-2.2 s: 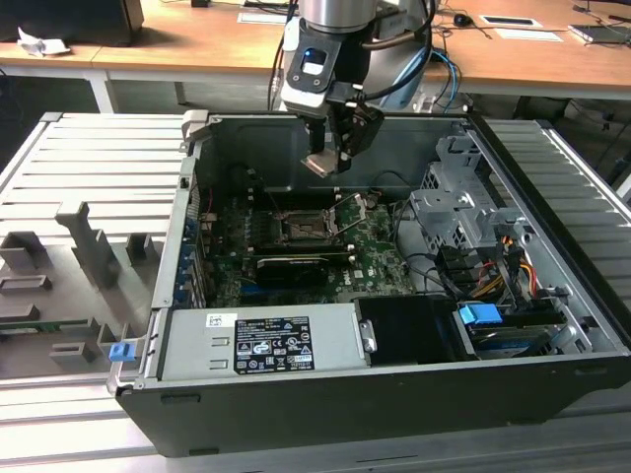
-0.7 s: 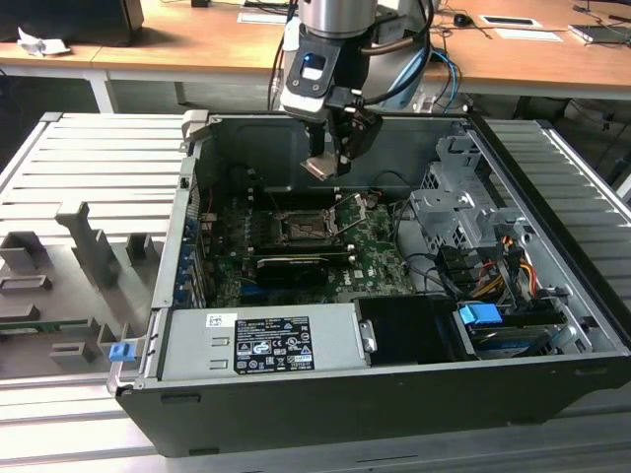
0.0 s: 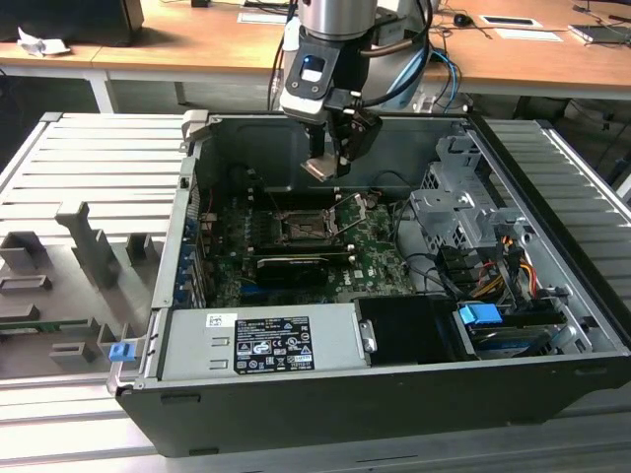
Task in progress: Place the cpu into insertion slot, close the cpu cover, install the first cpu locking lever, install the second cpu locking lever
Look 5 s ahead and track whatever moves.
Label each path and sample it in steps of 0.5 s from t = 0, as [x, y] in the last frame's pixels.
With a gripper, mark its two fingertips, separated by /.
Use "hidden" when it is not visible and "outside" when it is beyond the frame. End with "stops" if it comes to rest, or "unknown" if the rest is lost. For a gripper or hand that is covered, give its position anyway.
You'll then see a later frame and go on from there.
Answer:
silver CPU chip: [322, 167] [322, 168] [321, 171] [321, 174] [321, 175] [321, 176] [321, 178] [320, 179] [320, 181] stops
gripper: [339, 178]/[318, 161] [339, 179]/[318, 162] [338, 183]/[320, 165] [337, 186]/[321, 167] [337, 188]/[320, 169] [337, 189]/[320, 170] [337, 190]/[320, 171] [336, 192]/[320, 173] stops

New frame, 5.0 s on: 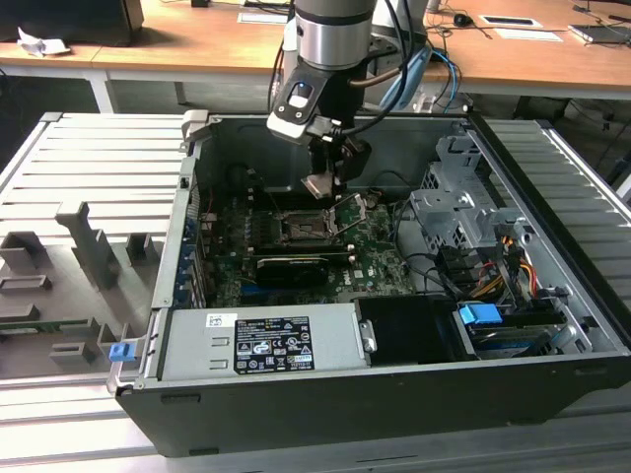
silver CPU chip: [319, 185] [319, 187] [318, 190] [317, 194] [317, 200] [315, 202] [315, 204] [314, 207] [312, 209] [309, 211] [307, 213]
gripper: [336, 197]/[319, 178] [335, 199]/[319, 180] [335, 201]/[320, 182] [333, 206]/[320, 186] [332, 211]/[320, 191] [331, 216]/[322, 195] [330, 218]/[323, 197] [329, 221]/[324, 200] [320, 226]/[316, 205] stops

